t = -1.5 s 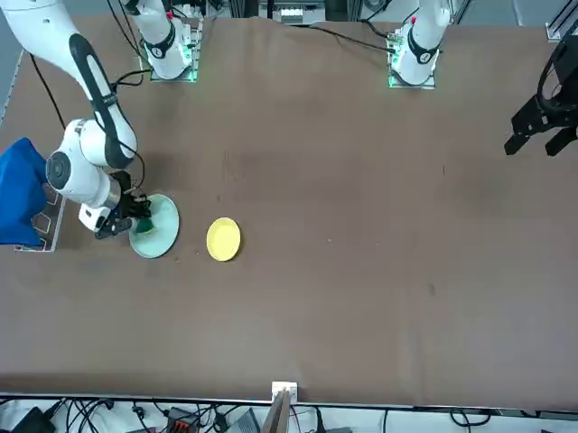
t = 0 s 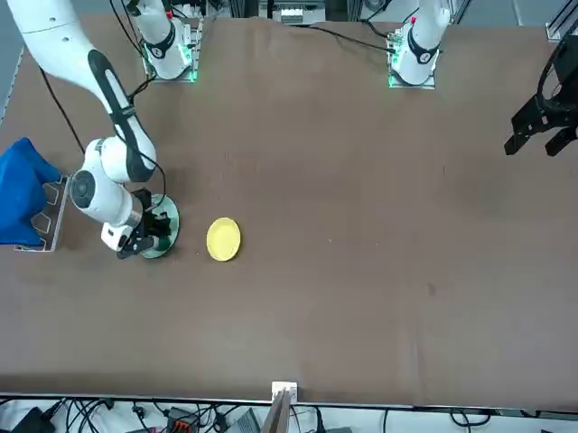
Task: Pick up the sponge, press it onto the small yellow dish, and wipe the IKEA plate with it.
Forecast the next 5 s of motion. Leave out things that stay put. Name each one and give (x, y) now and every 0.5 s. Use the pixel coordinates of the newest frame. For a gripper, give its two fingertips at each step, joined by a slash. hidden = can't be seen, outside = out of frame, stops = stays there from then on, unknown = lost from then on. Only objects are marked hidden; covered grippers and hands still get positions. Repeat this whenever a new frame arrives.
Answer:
green and yellow sponge: (162, 238) (160, 239) (158, 240) (163, 232) (194, 207) (213, 189) (227, 173) (237, 165) (242, 164) (247, 163) (248, 163)
left gripper: (169, 233)/(155, 237) (167, 234)/(153, 238) (165, 234)/(151, 239) (169, 226)/(155, 231) (200, 202)/(186, 205) (219, 183)/(206, 186) (234, 168)/(220, 170) (244, 161)/(230, 162) (249, 161)/(235, 162) (254, 161)/(241, 162) (258, 162)/(240, 163)

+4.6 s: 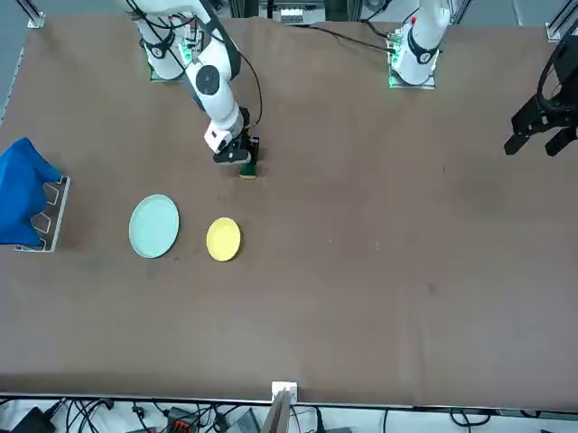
left gripper: (256, 161)/(242, 161) (259, 163)/(239, 163) (256, 167)/(232, 167) (247, 172)/(222, 171) (231, 178)/(204, 177) (189, 188)/(160, 184) (148, 198)/(116, 191) (107, 197)/(74, 190) (78, 192)/(43, 185) (81, 182)/(46, 177) (85, 173)/(49, 170)

